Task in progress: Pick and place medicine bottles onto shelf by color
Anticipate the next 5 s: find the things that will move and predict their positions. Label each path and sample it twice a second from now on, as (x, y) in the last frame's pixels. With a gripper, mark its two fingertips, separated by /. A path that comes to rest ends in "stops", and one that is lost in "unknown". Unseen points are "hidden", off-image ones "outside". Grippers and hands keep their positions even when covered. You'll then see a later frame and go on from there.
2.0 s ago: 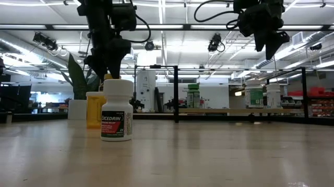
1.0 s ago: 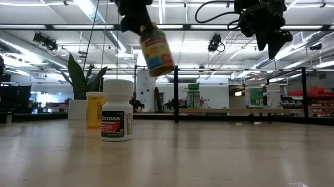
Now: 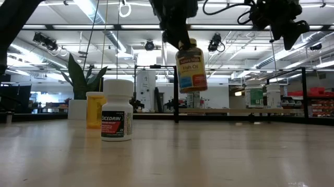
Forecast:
yellow-capped fish oil bottle: (190, 66) (193, 79) (196, 92) (197, 98) stops
robot's left gripper: (186, 53)/(189, 46) (194, 80)/(197, 76) (191, 75)/(196, 69) (168, 50)/(170, 40) (144, 23)/(142, 10) (105, 35)/(102, 23) (93, 34)/(89, 21) (91, 32)/(88, 19) (97, 28)/(94, 14) stops
robot's right gripper: (278, 40)/(288, 50) (279, 37)/(290, 48) (272, 37)/(282, 48) (250, 39)/(257, 51) (229, 46)/(237, 59) (200, 51)/(208, 61) (193, 59)/(204, 69) (191, 63)/(204, 72) (194, 70)/(206, 78) stops

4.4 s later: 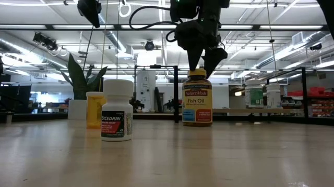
yellow-capped fish oil bottle: (197, 98) (197, 98) (197, 98) (193, 98) (190, 98) (190, 98) (199, 90) (213, 76) (218, 79) (222, 81) (226, 86)
robot's right gripper: (193, 72)/(206, 79) (191, 71)/(205, 79) (196, 79)/(208, 86) (189, 78)/(201, 85) (188, 76)/(200, 85) (184, 76)/(198, 86) (188, 77)/(197, 83) (207, 57)/(213, 63) (208, 63)/(215, 66) (215, 64)/(221, 67) (224, 77)/(231, 80)

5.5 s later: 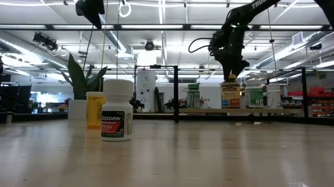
orange pill bottle: (96, 110) (96, 110) (96, 110) (96, 110) (96, 110) (96, 110) (96, 110) (96, 110) (96, 110) (113, 101) (153, 83)
robot's left gripper: (101, 29)/(104, 15) (103, 28)/(106, 14) (103, 28)/(106, 14) (104, 26)/(103, 11) (100, 52)/(94, 43) (93, 65)/(82, 51) (105, 81)/(94, 72) (106, 103)/(96, 100) (104, 104)/(97, 102) (114, 100)/(109, 96) (158, 74)/(157, 68)
robot's right gripper: (225, 79)/(232, 81) (226, 78)/(233, 81) (227, 77)/(236, 81) (224, 59)/(234, 63) (207, 37)/(218, 46) (199, 32)/(213, 45) (226, 43)/(235, 51) (226, 34)/(233, 41) (228, 33)/(235, 41) (231, 35)/(238, 41) (238, 24)/(246, 32)

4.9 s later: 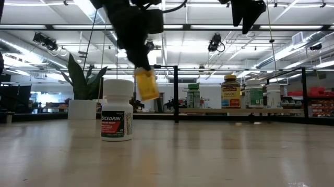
orange pill bottle: (146, 84) (180, 80) (184, 102) (186, 111) stops
robot's left gripper: (151, 76)/(149, 70) (184, 72)/(184, 68) (189, 99)/(189, 98) (190, 103)/(191, 101) (189, 93)/(190, 88) (151, 80)/(144, 69) (117, 74)/(108, 63) (67, 84)/(56, 75) (73, 85)/(66, 76) (77, 85)/(69, 76) (77, 85)/(70, 76)
robot's right gripper: (236, 28)/(245, 35) (241, 17)/(250, 26) (242, 16)/(251, 25) (242, 16)/(251, 25) (243, 14)/(251, 24) (243, 22)/(251, 33) (241, 30)/(250, 40) (196, 47)/(206, 59) (181, 61)/(191, 71) (176, 77)/(190, 86) (179, 94)/(196, 100)

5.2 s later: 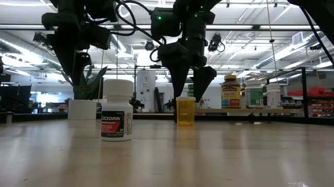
orange pill bottle: (186, 111) (186, 111) (186, 111) (186, 111) (188, 108) (192, 100) (195, 88) (195, 90) (197, 94) (198, 97) (196, 98)
robot's left gripper: (77, 85)/(70, 76) (78, 85)/(72, 76) (78, 85)/(73, 76) (78, 85)/(74, 77) (78, 85)/(74, 77) (78, 84)/(74, 77) (79, 84)/(75, 77) (79, 84)/(76, 77) stops
robot's right gripper: (179, 96)/(197, 103) (176, 97)/(194, 102) (178, 100)/(195, 105) (178, 105)/(195, 109) (178, 105)/(193, 109) (187, 105)/(198, 108) (188, 81)/(199, 85) (189, 86)/(199, 89) (190, 87)/(200, 90) (191, 91)/(201, 94) (190, 91)/(202, 94)

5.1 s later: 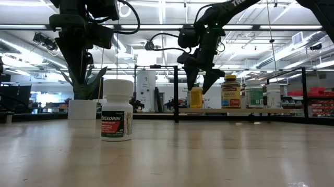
pink bottle with white cap: hidden hidden hidden hidden hidden hidden hidden hidden (301, 96) (251, 90) (236, 91)
robot's left gripper: (82, 84)/(78, 77) (87, 83)/(83, 77) (94, 82)/(87, 76) (88, 83)/(78, 78) (95, 82)/(89, 77) (92, 83)/(89, 77) (90, 82)/(87, 77) (91, 82)/(87, 77) (91, 82)/(87, 77) (90, 82)/(87, 77) (87, 83)/(84, 78)
robot's right gripper: (190, 91)/(203, 94) (200, 72)/(213, 76) (217, 58)/(233, 62) (274, 36)/(305, 41) outside outside outside outside (309, 92)/(328, 94) (244, 81)/(255, 84) (231, 89)/(239, 90)

